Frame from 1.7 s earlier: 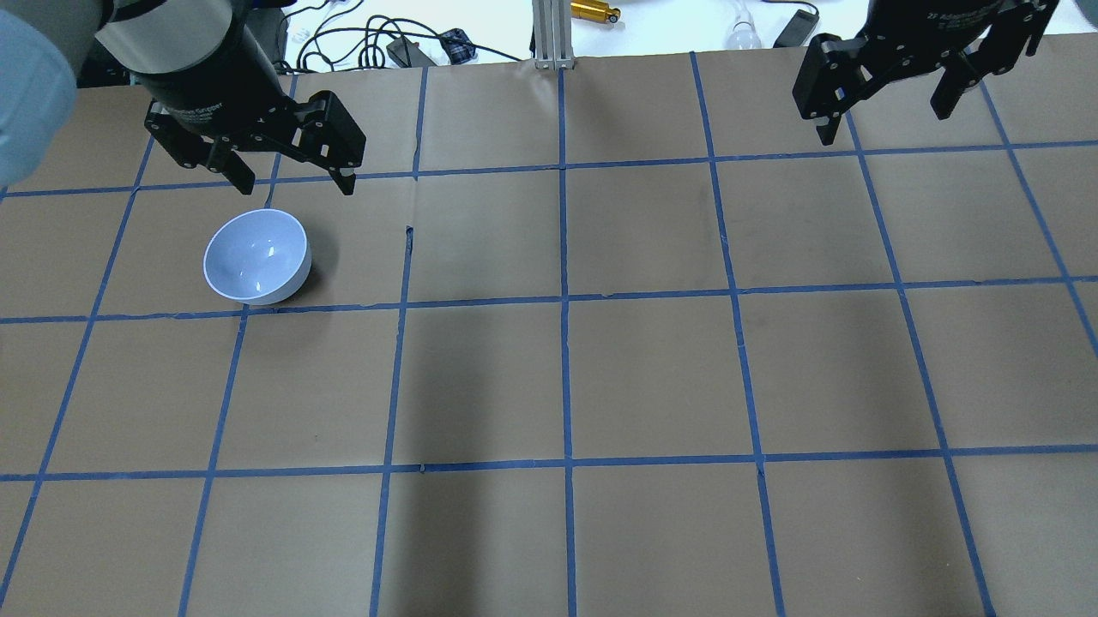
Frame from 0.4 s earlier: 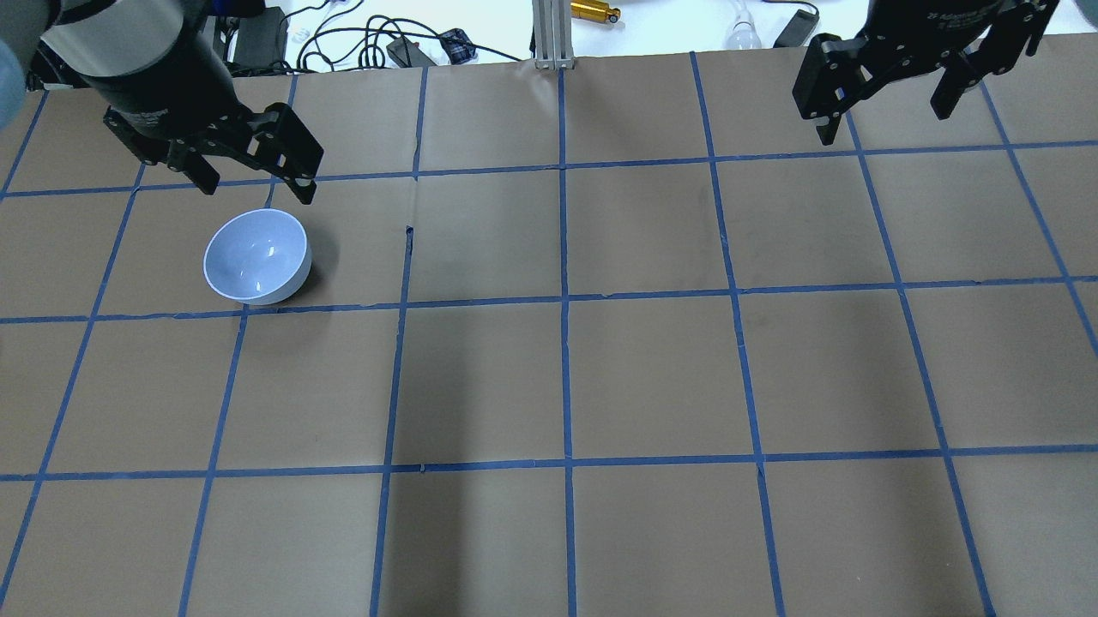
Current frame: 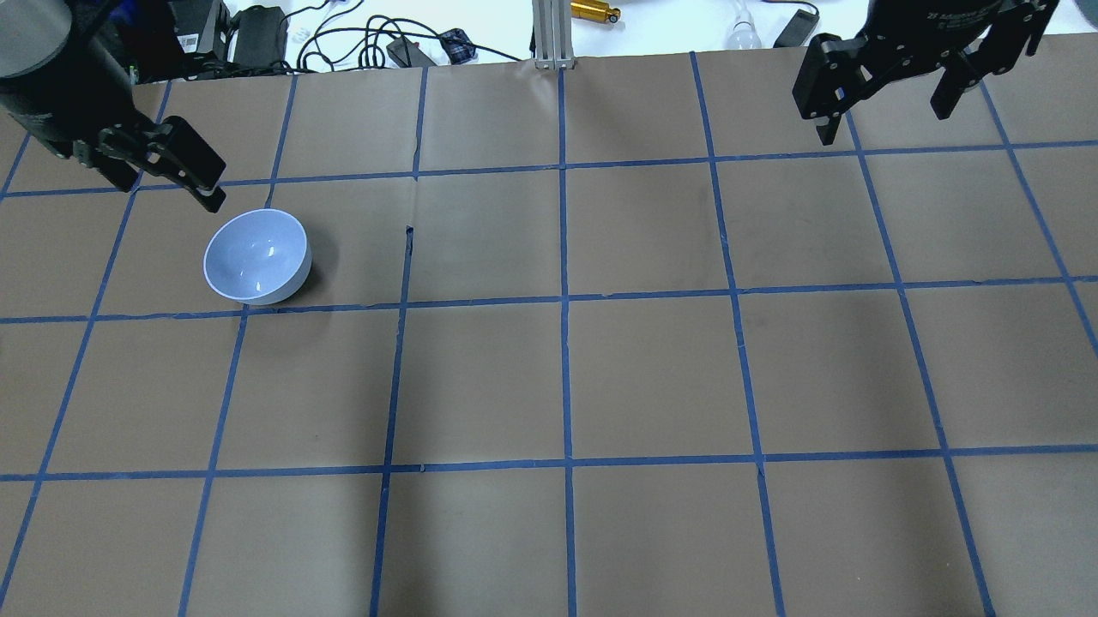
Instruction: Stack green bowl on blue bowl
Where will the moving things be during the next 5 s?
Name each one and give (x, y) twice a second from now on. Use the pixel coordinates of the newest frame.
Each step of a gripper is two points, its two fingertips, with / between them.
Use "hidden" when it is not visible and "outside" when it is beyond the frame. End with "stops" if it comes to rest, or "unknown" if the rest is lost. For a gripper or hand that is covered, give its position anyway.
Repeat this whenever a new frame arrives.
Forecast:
robot's left gripper: (134, 185)/(215, 204) (41, 219)/(108, 246) outside outside outside outside outside outside outside outside outside

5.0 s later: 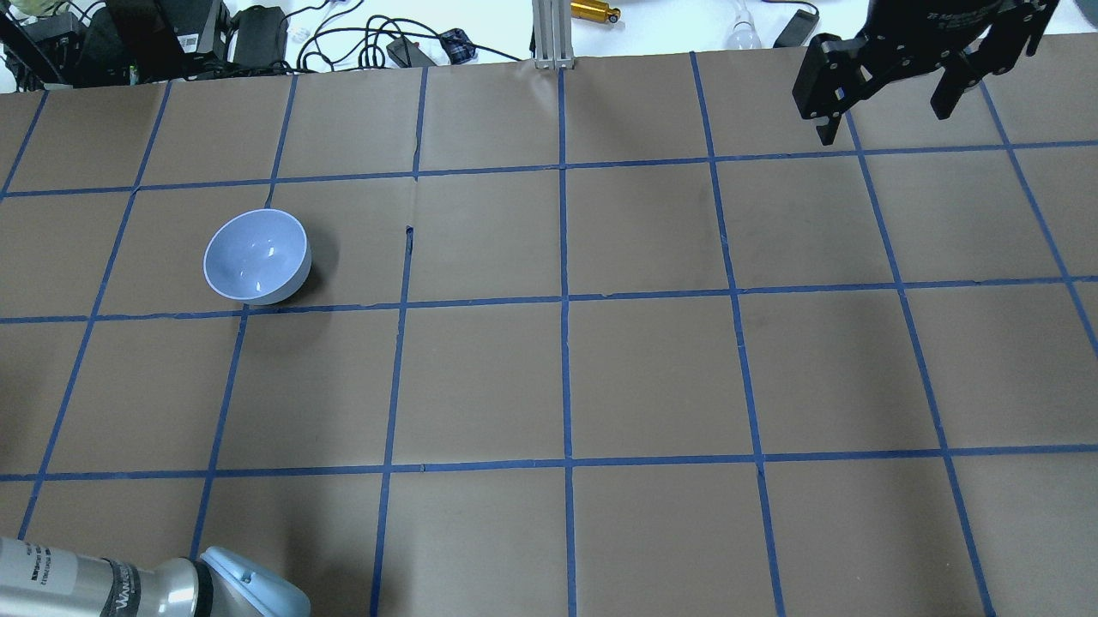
green bowl: hidden hidden hidden hidden hidden hidden hidden (170, 153) (232, 170) (239, 199) (237, 227)
robot's left gripper: outside outside outside outside outside outside outside (126, 207)/(124, 211) (219, 219)/(218, 222) (215, 256)/(214, 259) (219, 277)/(218, 281)

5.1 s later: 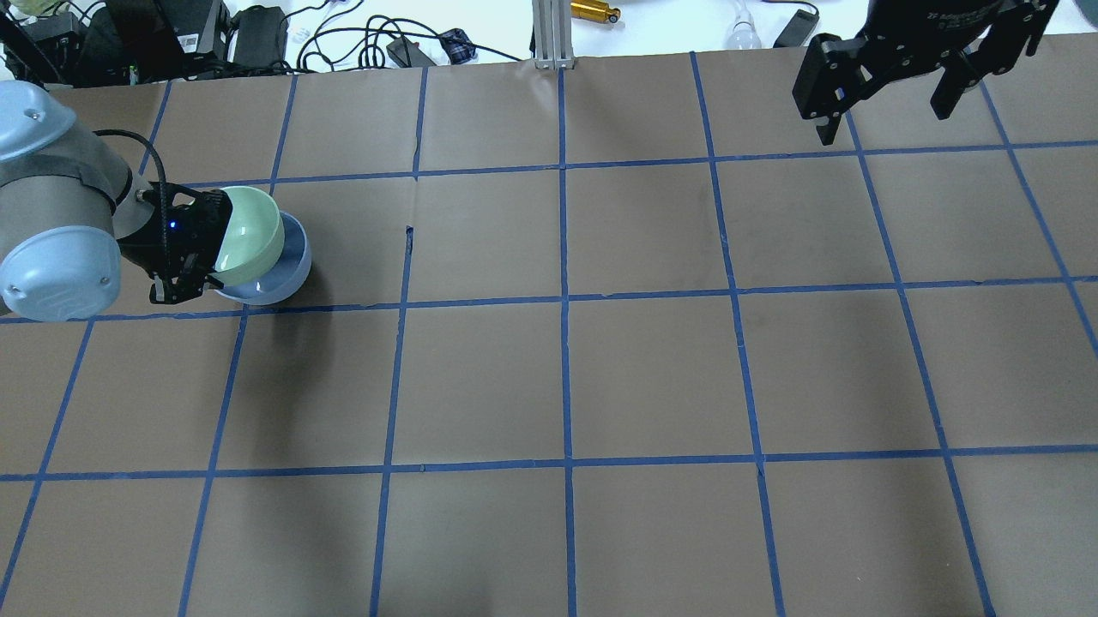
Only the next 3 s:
green bowl: (237, 235) (249, 253) stops
robot's left gripper: (219, 284)/(218, 287) (221, 285)/(217, 300) (212, 244)/(203, 303) (226, 190)/(246, 249) (272, 179)/(325, 222) (269, 194)/(347, 215) (241, 209)/(331, 214)

